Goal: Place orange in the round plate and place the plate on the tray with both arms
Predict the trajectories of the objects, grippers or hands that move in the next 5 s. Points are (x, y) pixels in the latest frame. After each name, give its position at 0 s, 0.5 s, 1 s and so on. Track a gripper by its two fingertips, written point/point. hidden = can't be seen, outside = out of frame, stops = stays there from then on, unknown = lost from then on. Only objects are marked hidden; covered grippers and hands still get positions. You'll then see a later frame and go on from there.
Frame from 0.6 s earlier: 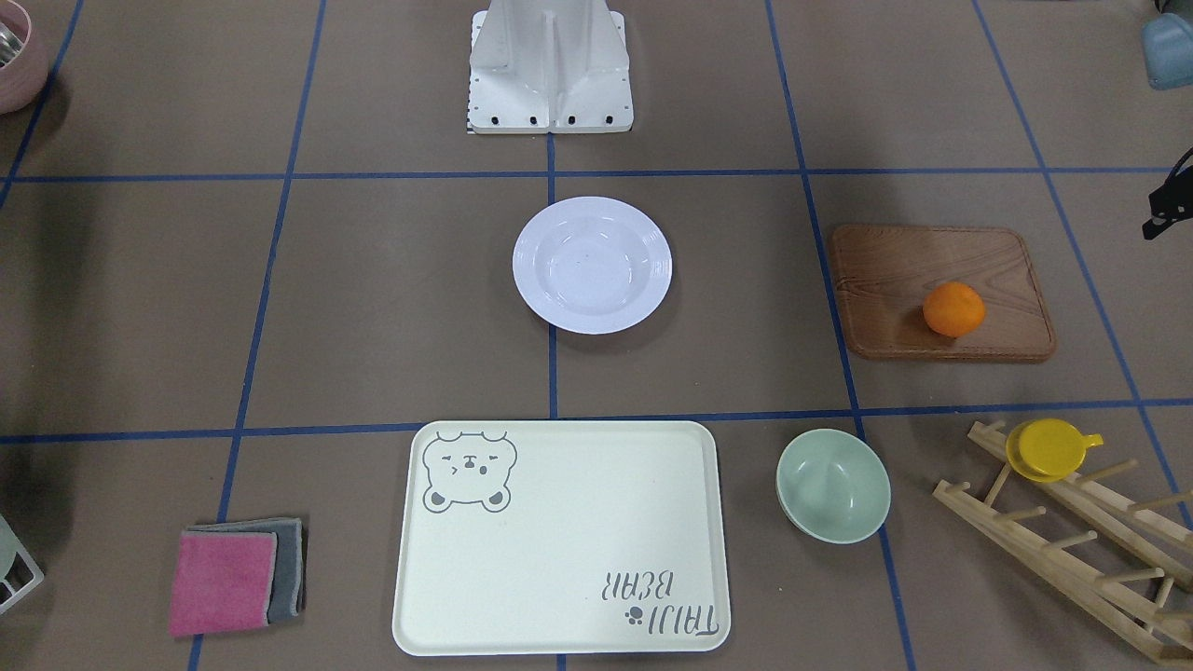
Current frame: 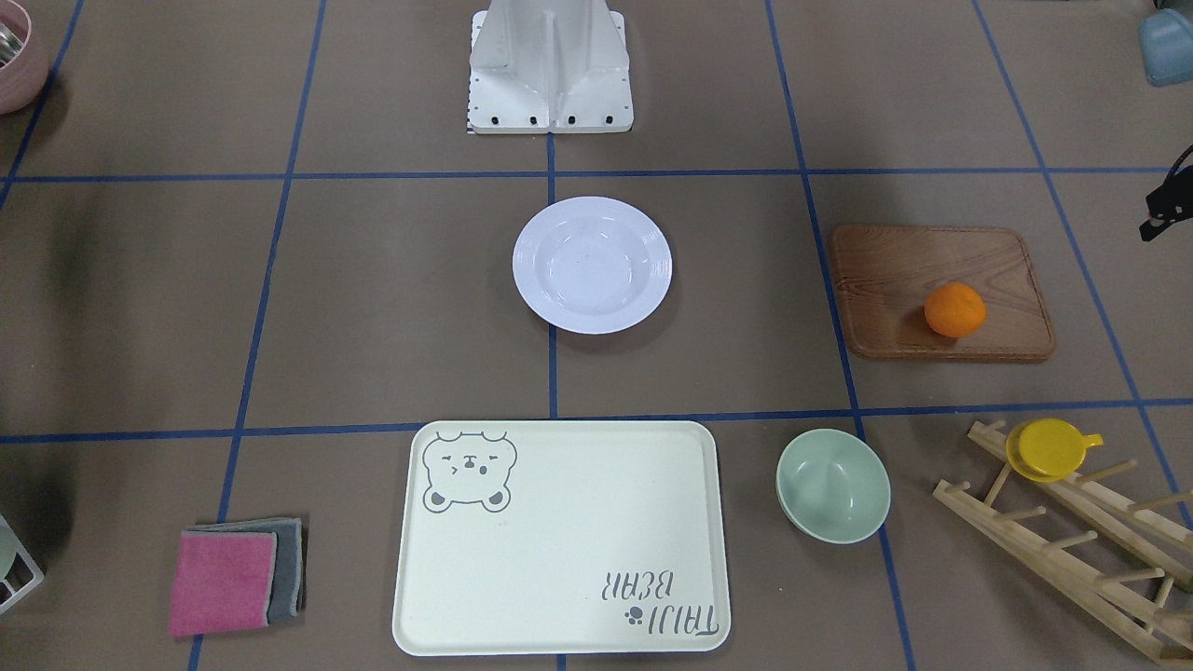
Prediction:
orange: (954, 309) (952, 309) (949, 309) (947, 309) (947, 309) (943, 309) (911, 305) (819, 290) (726, 275) (657, 266) (621, 264)
robot's left gripper: outside/(1147, 235) (1161, 253)/(1088, 248) (1071, 275)/(1005, 273) (1004, 305)/(944, 305) (990, 313)/(931, 315) (979, 317)/(922, 320) (957, 318)/(914, 321) (855, 312)/(813, 320) (721, 281)/(679, 290) (672, 258)/(628, 267) (670, 252)/(613, 262)
robot's right gripper: outside (177, 268)/(111, 305) (343, 248)/(288, 275) (386, 232)/(334, 260) (408, 231)/(356, 259) (414, 228)/(362, 257) (463, 213)/(412, 240) (515, 215)/(468, 242) (532, 229)/(485, 254) (540, 247)/(494, 270) (554, 254)/(507, 276)

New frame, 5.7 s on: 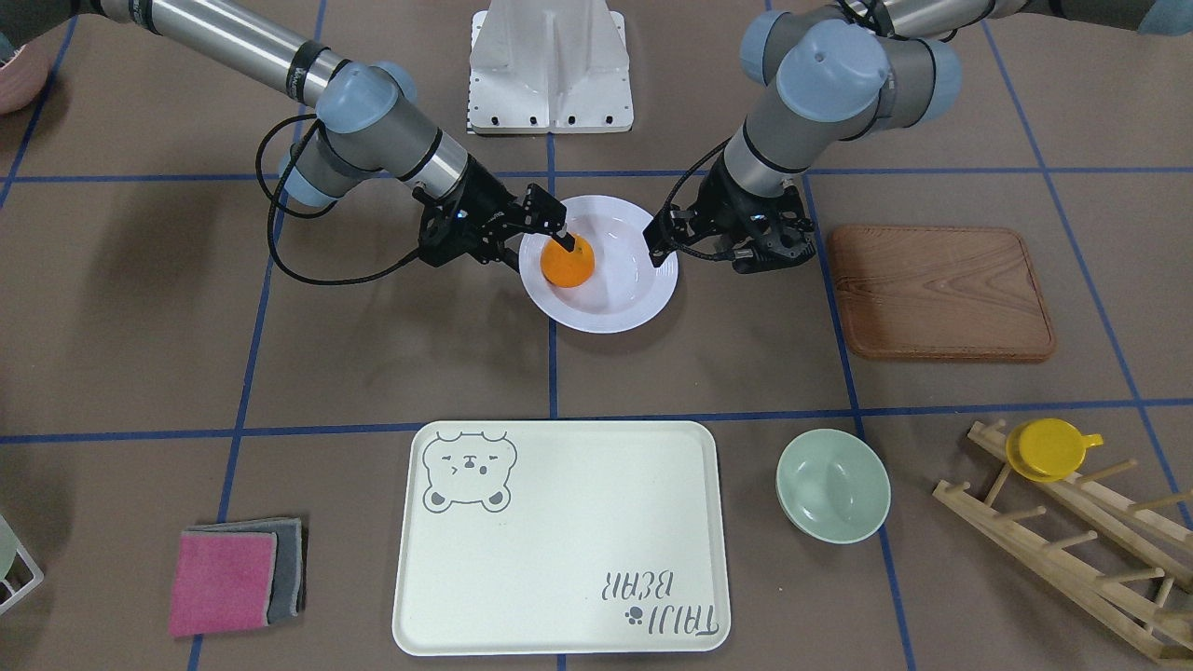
orange: (569, 261) (583, 258) (620, 259) (650, 264) (675, 270) (653, 342) (613, 440) (572, 538) (562, 550) stops
white round plate: (598, 265) (611, 263) (627, 261) (637, 262) (645, 263) (622, 329) (588, 421) (553, 513) (548, 524) stops
robot's left gripper: (718, 251)/(659, 258) (721, 251)/(663, 259) (722, 252)/(663, 260) (733, 253)/(673, 259) (813, 255)/(752, 253) (906, 270)/(842, 264) (948, 275)/(883, 266) (950, 275)/(885, 266) (955, 275)/(890, 267) (1018, 276)/(951, 263) (1142, 257)/(1072, 245)
robot's right gripper: (571, 248)/(526, 270) (576, 245)/(536, 265) (569, 252)/(560, 256) (570, 249)/(568, 250) (573, 243)/(572, 245) (552, 308)/(551, 308) (516, 435)/(515, 435) (496, 460)/(494, 459) (484, 425)/(443, 420) (242, 410)/(166, 432) outside

